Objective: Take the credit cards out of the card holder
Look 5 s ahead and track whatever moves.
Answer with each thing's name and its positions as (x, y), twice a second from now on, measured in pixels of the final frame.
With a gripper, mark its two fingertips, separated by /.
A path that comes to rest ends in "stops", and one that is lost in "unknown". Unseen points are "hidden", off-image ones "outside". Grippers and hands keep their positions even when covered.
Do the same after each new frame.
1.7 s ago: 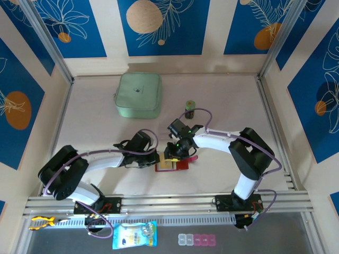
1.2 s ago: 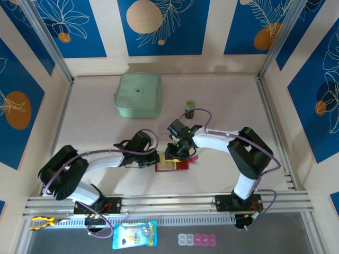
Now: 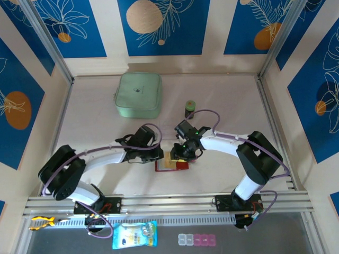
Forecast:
gold credit card: (169, 160) (169, 160) (169, 160) (169, 160) (169, 160) (169, 159) (173, 159) (178, 158) stops
robot's right gripper: (174, 159)/(179, 159) (177, 158)/(182, 159) (175, 158)/(179, 159) (174, 159)/(176, 160) (173, 158)/(175, 159) (173, 158)/(174, 158) (178, 157)/(179, 157) (182, 156)/(183, 156) (177, 155)/(179, 155) stops

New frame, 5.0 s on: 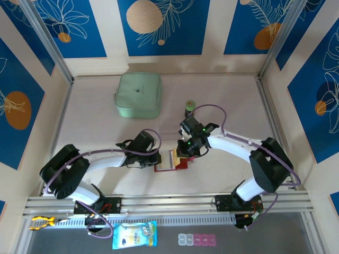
gold credit card: (176, 157) (174, 147) (171, 137) (171, 122) (172, 123) (172, 127) (171, 133) (171, 138) stops
robot's left gripper: (160, 162)/(160, 162) (159, 161)/(159, 161) (155, 160)/(156, 159) (148, 158)/(149, 158) (143, 157)/(145, 157) (142, 157)/(144, 157) (142, 157)/(143, 157) (142, 158)/(143, 157) (142, 157)/(144, 157) (145, 157)/(146, 156) (148, 157)/(149, 157)
robot's right gripper: (179, 156)/(179, 156) (180, 153)/(181, 153) (176, 140)/(176, 139) (175, 119)/(175, 119) (175, 121)/(175, 121) (176, 125)/(176, 125) (173, 131)/(173, 131) (173, 135)/(173, 135) (174, 133)/(174, 131) (174, 131)/(174, 131) (176, 142)/(177, 142)

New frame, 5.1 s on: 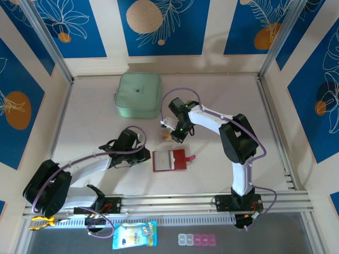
robot's left gripper: (148, 157)/(150, 156) (150, 159)/(151, 158) (154, 161)/(155, 161) (155, 162)/(155, 162) (154, 162)/(155, 162) (154, 163)/(155, 162) (154, 163)/(155, 162) (154, 158)/(157, 157) (161, 159)/(165, 157) (163, 159)/(167, 157) (159, 157)/(161, 156)
robot's right gripper: (177, 140)/(177, 140) (175, 138)/(176, 137) (172, 142)/(173, 142) (167, 151)/(168, 151) (161, 159)/(166, 159) (161, 160)/(167, 161) (165, 160)/(171, 160) (168, 160)/(174, 161) (169, 159)/(174, 161) (171, 159)/(174, 159) (172, 159)/(174, 159)

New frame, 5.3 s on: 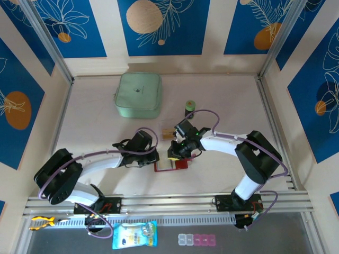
robot's left gripper: (158, 159)/(158, 159) (157, 161)/(157, 161) (156, 161)/(156, 161) (156, 160)/(156, 160) (155, 163)/(155, 163) (155, 163)/(155, 163) (155, 161)/(155, 161) (159, 157)/(162, 156) (161, 159)/(164, 158) (169, 156)/(171, 155) (180, 158)/(183, 157)
robot's right gripper: (169, 157)/(171, 157) (168, 159)/(171, 160) (171, 159)/(173, 160) (173, 160)/(174, 160) (168, 160)/(170, 160) (169, 160)/(171, 160) (170, 159)/(172, 160) (171, 160)/(173, 160) (171, 160)/(173, 160) (177, 153)/(179, 154) (186, 152)/(187, 153)

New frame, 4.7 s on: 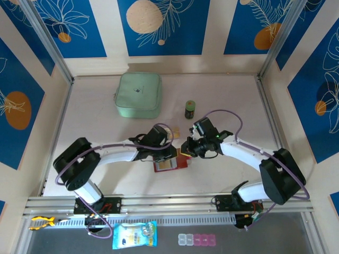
robot's left gripper: (175, 156)/(176, 156) (181, 158)/(185, 157) (176, 155)/(180, 154) (161, 157)/(164, 156) (158, 161)/(159, 160) (158, 161)/(159, 161) (158, 161)/(159, 161) (158, 161)/(158, 161) (156, 162)/(157, 162) (158, 157)/(159, 156) (163, 158)/(163, 158)
robot's right gripper: (181, 152)/(183, 153) (188, 153)/(189, 154) (187, 154)/(189, 155) (177, 154)/(179, 154) (171, 158)/(174, 159) (168, 159)/(171, 159) (168, 159)/(171, 160) (168, 159)/(172, 159) (170, 159)/(175, 160) (171, 157)/(176, 157) (174, 155)/(178, 155)

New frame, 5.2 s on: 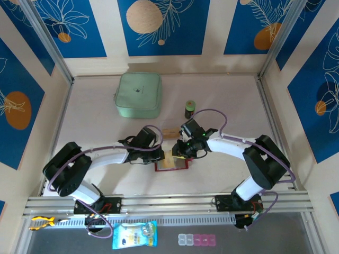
gold credit card: (169, 160) (169, 160) (169, 160) (169, 160) (168, 159) (173, 159) (174, 159) (174, 159) (173, 159) (175, 152) (176, 138)
robot's left gripper: (164, 158)/(164, 158) (162, 160)/(162, 160) (162, 160)/(162, 160) (162, 160)/(162, 160) (161, 160)/(161, 160) (161, 160)/(161, 160) (160, 160)/(160, 160) (160, 159)/(160, 159) (160, 159)/(160, 159) (156, 156)/(156, 156) (150, 157)/(150, 157)
robot's right gripper: (174, 155)/(177, 155) (172, 156)/(176, 157) (172, 158)/(175, 159) (172, 159)/(174, 160) (173, 159)/(173, 159) (179, 157)/(179, 158) (178, 156)/(179, 157) (175, 157)/(177, 157) (176, 157)/(177, 157) (177, 152)/(178, 152) (179, 137)/(179, 136)

